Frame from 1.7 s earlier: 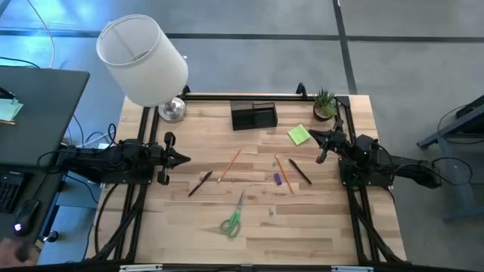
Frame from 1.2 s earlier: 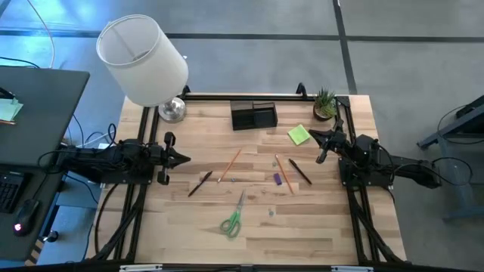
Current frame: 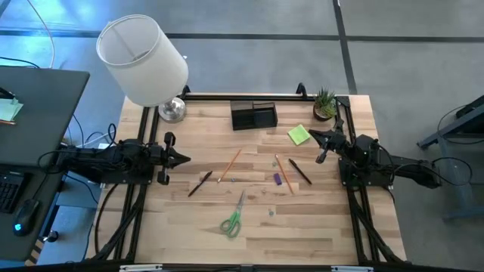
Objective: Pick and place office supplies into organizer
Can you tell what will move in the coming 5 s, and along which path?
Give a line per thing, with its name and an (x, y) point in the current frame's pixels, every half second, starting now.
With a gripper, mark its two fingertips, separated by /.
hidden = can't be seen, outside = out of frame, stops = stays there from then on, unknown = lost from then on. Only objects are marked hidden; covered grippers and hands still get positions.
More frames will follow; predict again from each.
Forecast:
black pen: (300, 172) (300, 172) (300, 172) (300, 172) (300, 172) (302, 170) (298, 167) (284, 152) (265, 127) (246, 101) (239, 99)
robot's left gripper: (191, 160)/(191, 160) (189, 158)/(189, 158) (184, 137)/(184, 137) (207, 146)/(207, 146) (218, 153)/(218, 153) (218, 153)/(218, 153) (218, 153)/(218, 153) (218, 154)/(218, 154) (219, 154)/(219, 154) (222, 156)/(222, 156) (222, 157)/(222, 157)
robot's right gripper: (309, 131)/(309, 131) (308, 133)/(308, 133) (308, 133)/(308, 133) (300, 148)/(302, 145) (294, 166)/(296, 162) (293, 169)/(295, 166) (294, 165)/(294, 164) (274, 149)/(274, 148) (259, 119)/(259, 118) (240, 98)/(240, 96) (232, 95)/(232, 93)

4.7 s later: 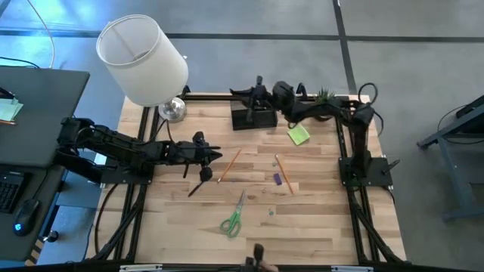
orange pencil: (284, 175) (284, 175) (284, 175) (284, 175) (284, 175) (284, 175) (284, 175) (283, 169) (281, 160) (279, 151) (269, 134)
robot's right gripper: (232, 95)/(233, 94) (234, 95)/(234, 93) (235, 99)/(236, 95) (244, 127)/(244, 121) (267, 152)/(269, 147) (283, 164)/(286, 159) (281, 169)/(284, 166) (283, 168)/(285, 166) (285, 166)/(286, 165) (285, 147)/(286, 147) (251, 108)/(251, 108)

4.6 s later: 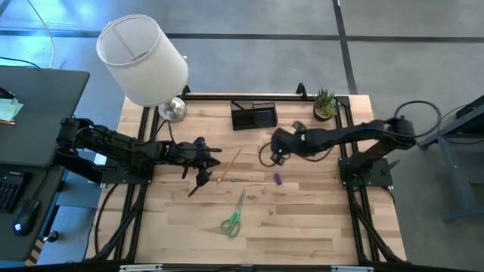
orange pencil: (278, 149) (266, 130) (254, 112) (244, 99) (241, 107) (237, 111) stops
robot's right gripper: (277, 138)/(278, 138) (249, 102)/(249, 102) (245, 91)/(245, 91) (243, 98)/(243, 97) (242, 106)/(245, 100) (240, 136)/(241, 130) (267, 157)/(267, 153) (273, 164)/(274, 158) (272, 166)/(273, 160) (275, 166)/(275, 163) (263, 156)/(263, 153)

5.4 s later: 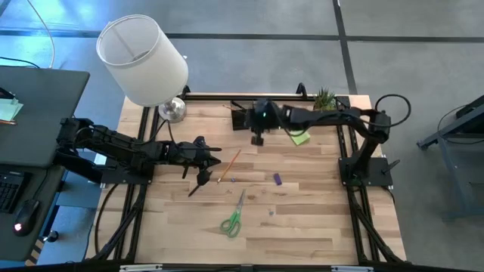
robot's left gripper: (220, 162)/(221, 162) (220, 162)/(220, 162) (220, 163)/(220, 163) (220, 163)/(220, 163) (220, 163)/(220, 163) (224, 166)/(224, 166) (227, 179)/(227, 179) (235, 175)/(235, 180) (234, 174)/(236, 183) (234, 176)/(236, 182) (232, 178)/(233, 182)
robot's right gripper: (245, 124)/(245, 122) (244, 116)/(244, 113) (244, 119)/(245, 113) (256, 146)/(257, 139) (276, 173)/(278, 166) (278, 170)/(281, 163) (282, 159)/(286, 154) stops

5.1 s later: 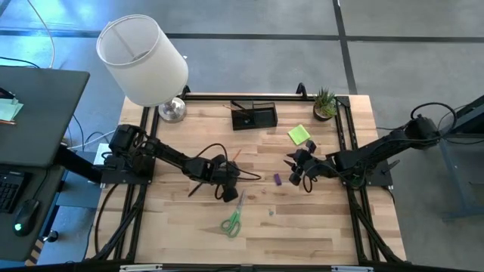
robot's left gripper: (232, 178)/(233, 182) (231, 180)/(232, 183) (233, 179)/(233, 182) (246, 150)/(247, 152) (243, 117)/(244, 120) (245, 116)/(246, 119) (242, 118)/(246, 128) (241, 133)/(242, 141) (242, 139)/(243, 146) (241, 140)/(242, 146) (241, 143)/(241, 144)

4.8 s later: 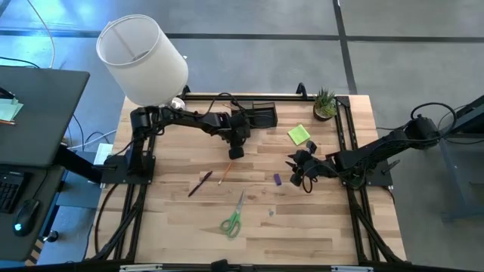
black mesh organizer: (253, 115) (253, 115) (252, 112) (250, 109) (242, 107) (233, 106) (232, 106) (232, 107) (234, 109) (242, 110) (249, 109)
robot's left gripper: (241, 143)/(241, 144) (242, 130)/(243, 133) (238, 113)/(240, 117) (232, 128)/(234, 137) (231, 142)/(231, 150) (230, 126)/(231, 134) (231, 102)/(236, 108) (228, 105)/(233, 110) (228, 108)/(231, 112) (235, 108)/(235, 108) (246, 106)/(246, 106)

